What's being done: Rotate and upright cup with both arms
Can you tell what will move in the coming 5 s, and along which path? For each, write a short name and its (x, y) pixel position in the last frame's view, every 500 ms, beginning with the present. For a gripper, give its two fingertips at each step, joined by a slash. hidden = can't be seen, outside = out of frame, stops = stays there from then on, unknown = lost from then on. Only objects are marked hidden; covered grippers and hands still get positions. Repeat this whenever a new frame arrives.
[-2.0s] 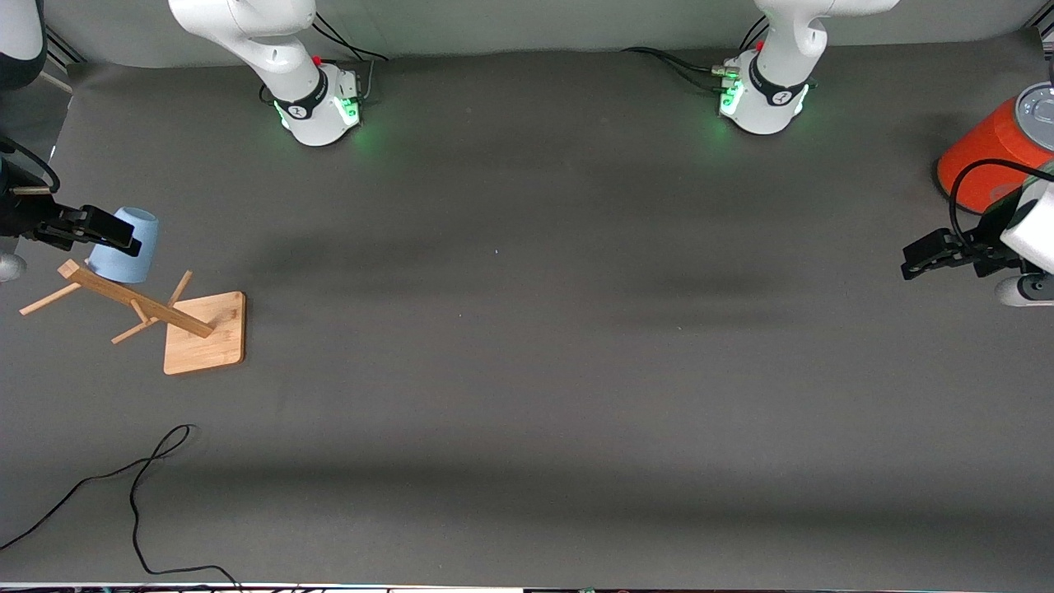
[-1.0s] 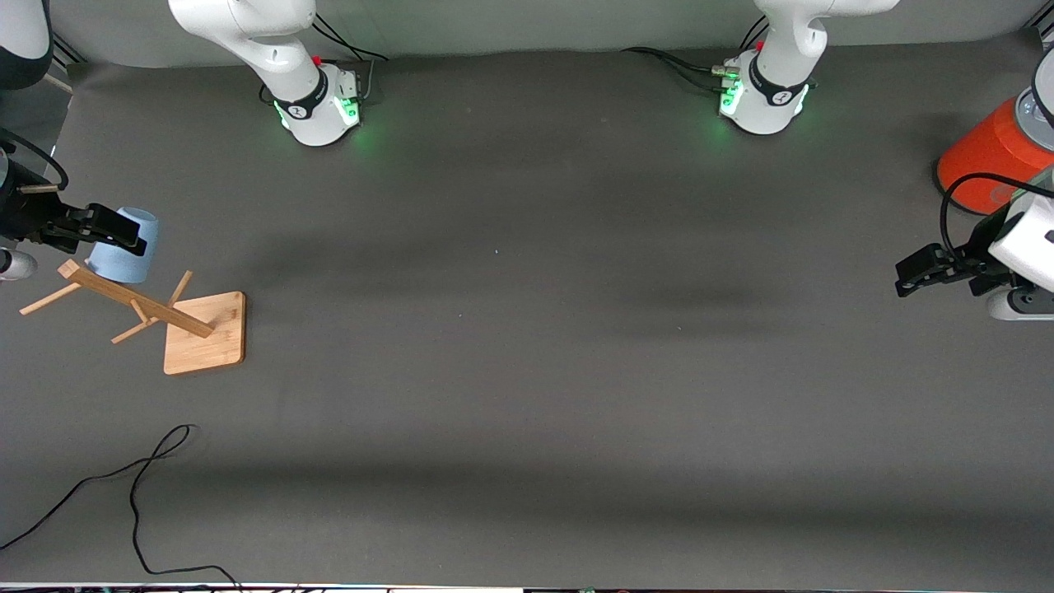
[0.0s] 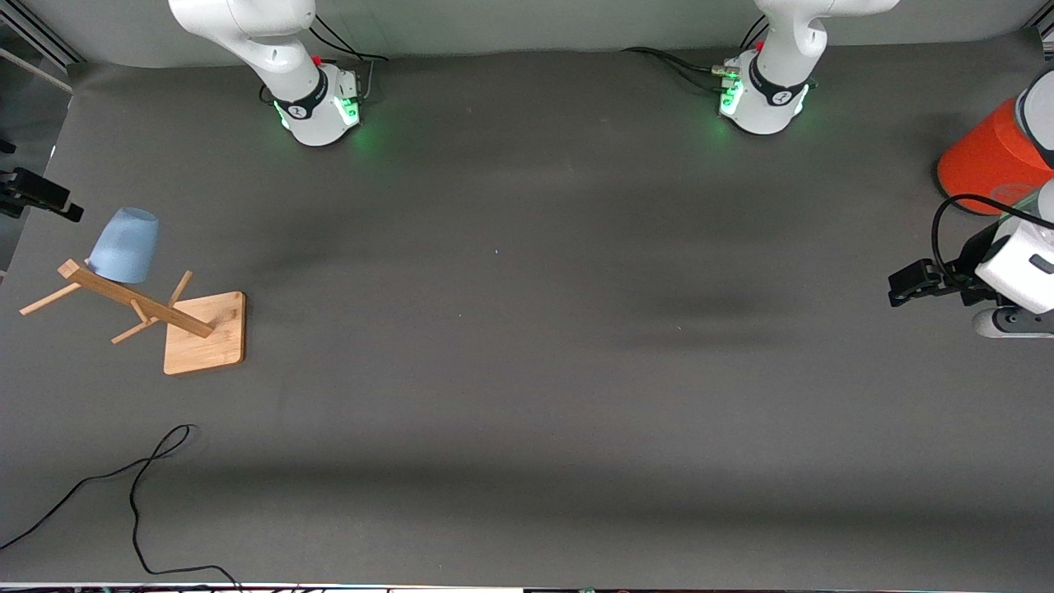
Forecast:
light blue cup: (125, 244) (125, 244) (125, 244) (125, 244) (125, 239) (124, 222) (173, 200) (252, 174) (394, 178) (529, 216) (572, 242)
robot's left gripper: (895, 301)/(962, 300) (894, 300)/(962, 300) (892, 301)/(959, 300) (891, 301)/(958, 301) (895, 305)/(961, 306) (912, 304)/(979, 307) (912, 305)/(980, 307) (914, 305)/(981, 307) (916, 306)/(984, 308) (908, 305)/(976, 308) (914, 298)/(982, 301)
robot's right gripper: (23, 213)/(78, 217) (34, 203)/(72, 231) (73, 226)/(109, 255) (108, 234)/(143, 261) (116, 237)/(144, 259) (113, 225)/(141, 247) (130, 183)/(155, 209) (225, 158)/(247, 190) (386, 160)/(402, 200) (532, 203)/(541, 243) (584, 228)/(590, 263)

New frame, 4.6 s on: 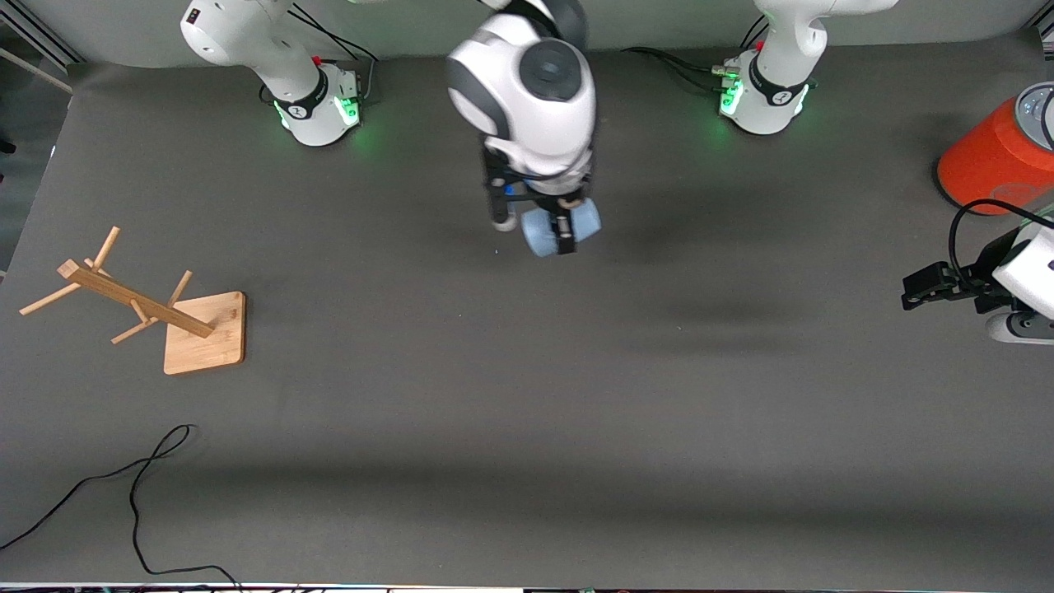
light blue cup: (562, 226) (575, 247) (588, 269) (594, 273) (598, 273) (598, 268) (597, 260) stops
robot's left gripper: (907, 304)/(975, 307) (917, 295)/(985, 297) (919, 291)/(988, 294) (916, 289)/(984, 292) (911, 290)/(979, 293) (913, 290)/(981, 293) (902, 289)/(970, 294) (767, 276)/(835, 278) (600, 269)/(663, 259) (532, 261)/(584, 251) (550, 269)/(585, 265)
robot's right gripper: (555, 208)/(563, 246) (585, 236)/(590, 270) (586, 255)/(589, 286) (587, 256)/(591, 292) (588, 256)/(592, 294) (586, 229)/(592, 271) (492, 203)/(515, 252) (273, 220)/(320, 262) (122, 243)/(175, 267) (76, 253)/(134, 260) (79, 267)/(139, 267)

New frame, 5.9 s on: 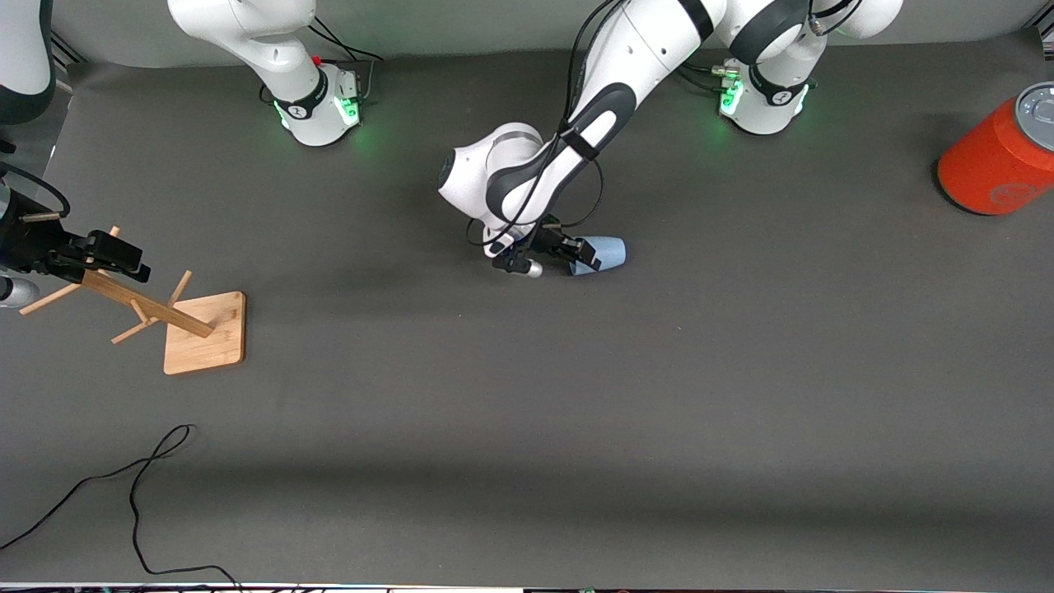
light blue cup: (596, 254) (613, 250) (636, 240) (647, 247) (637, 283) (620, 321) (599, 318) stops
robot's left gripper: (582, 263)/(598, 265) (599, 270)/(601, 270) (618, 257)/(622, 257) (692, 240)/(698, 240) (662, 279)/(667, 278) (635, 322)/(638, 320) (614, 316)/(617, 315) (596, 322)/(622, 309) (602, 332)/(649, 309) (715, 336)/(774, 314) (836, 299)/(902, 281)

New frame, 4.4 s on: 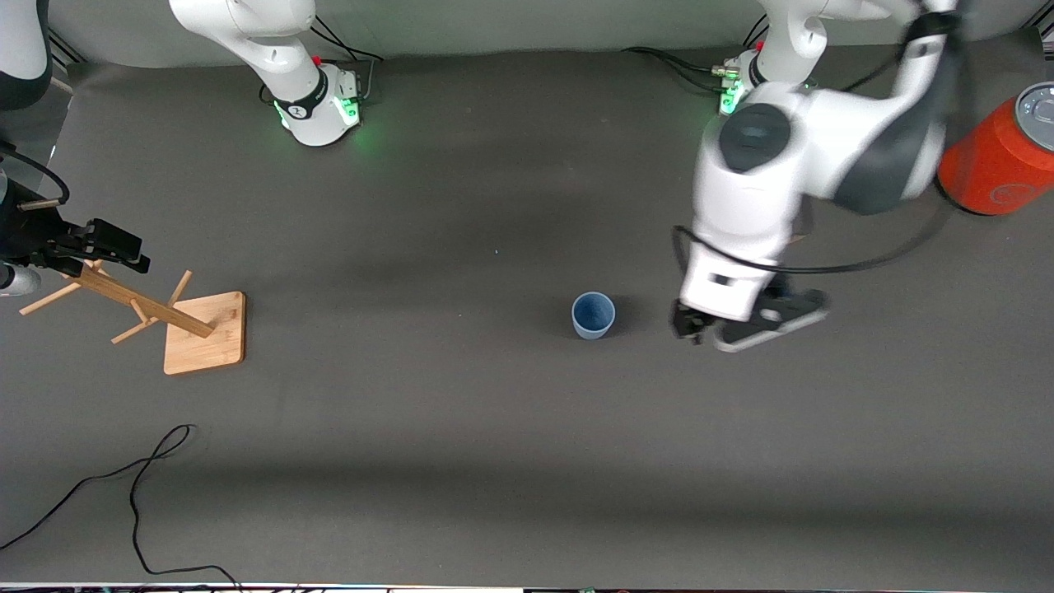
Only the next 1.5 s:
robot's left gripper: (693, 339)/(750, 317) (822, 304)/(887, 286) (885, 292)/(955, 280) (934, 257)/(1006, 250)

